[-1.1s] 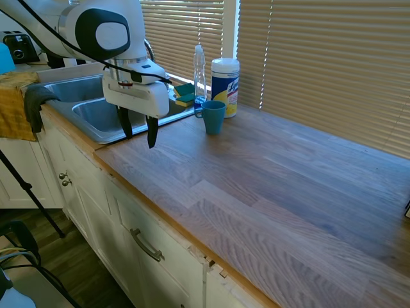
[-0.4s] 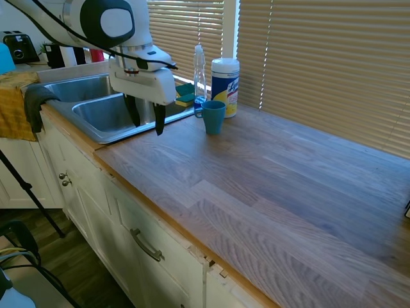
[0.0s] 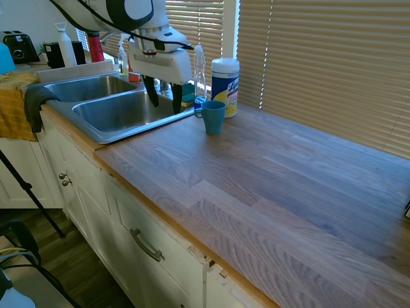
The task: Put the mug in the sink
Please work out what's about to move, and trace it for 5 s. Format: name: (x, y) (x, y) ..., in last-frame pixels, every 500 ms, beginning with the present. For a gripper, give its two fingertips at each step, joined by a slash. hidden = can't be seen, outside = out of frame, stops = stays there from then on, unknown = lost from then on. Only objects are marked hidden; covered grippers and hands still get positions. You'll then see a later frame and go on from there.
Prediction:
teal mug: (212, 117) (212, 117) (212, 117) (212, 117) (212, 117) (210, 117) (207, 115) (199, 107) (182, 93) (162, 87) (148, 87)
gripper: (180, 111)/(161, 104) (198, 92)/(181, 86) (209, 101)/(194, 96) (209, 117)/(195, 110) (208, 117)/(196, 111) (208, 117)/(201, 114) (204, 115)/(203, 114) (203, 110)/(202, 110) (178, 93)/(178, 93) (162, 87)/(162, 87) (143, 93)/(142, 93)

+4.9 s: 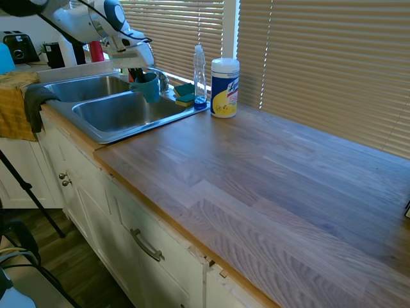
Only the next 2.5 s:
gripper: (145, 88)/(145, 88) (140, 107)/(140, 107) (142, 116)/(142, 116) (142, 134)/(142, 134) (142, 134)/(142, 134) (145, 130)/(141, 129)

